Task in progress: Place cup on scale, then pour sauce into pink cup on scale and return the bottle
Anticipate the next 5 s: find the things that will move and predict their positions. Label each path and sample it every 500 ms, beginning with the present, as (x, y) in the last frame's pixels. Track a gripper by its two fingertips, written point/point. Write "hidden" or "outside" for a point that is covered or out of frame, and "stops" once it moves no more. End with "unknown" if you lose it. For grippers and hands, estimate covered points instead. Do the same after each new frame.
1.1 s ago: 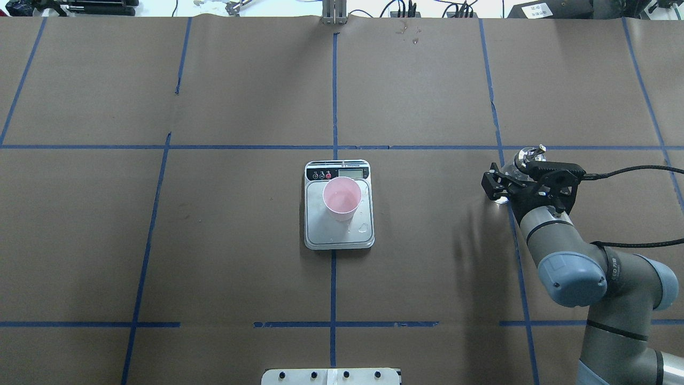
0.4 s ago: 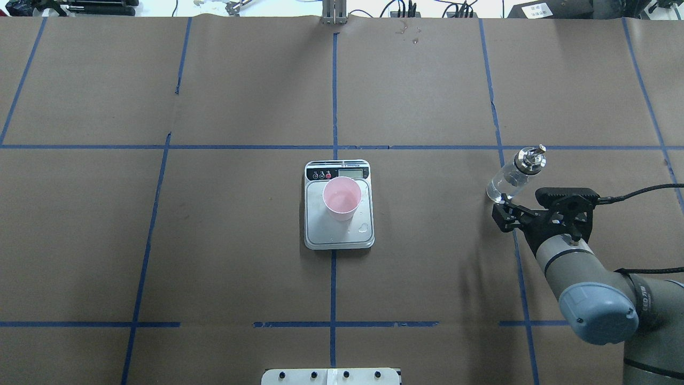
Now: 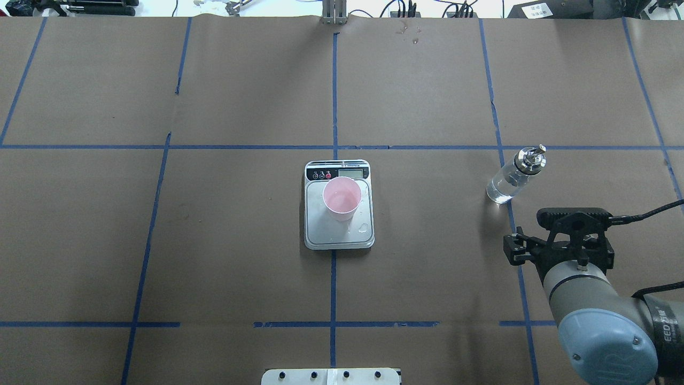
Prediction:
robot's right gripper: (519, 231)/(573, 231) (509, 224)/(569, 220) (527, 153)/(587, 139) (581, 92)/(634, 74) (676, 82)/outside outside outside outside outside outside outside

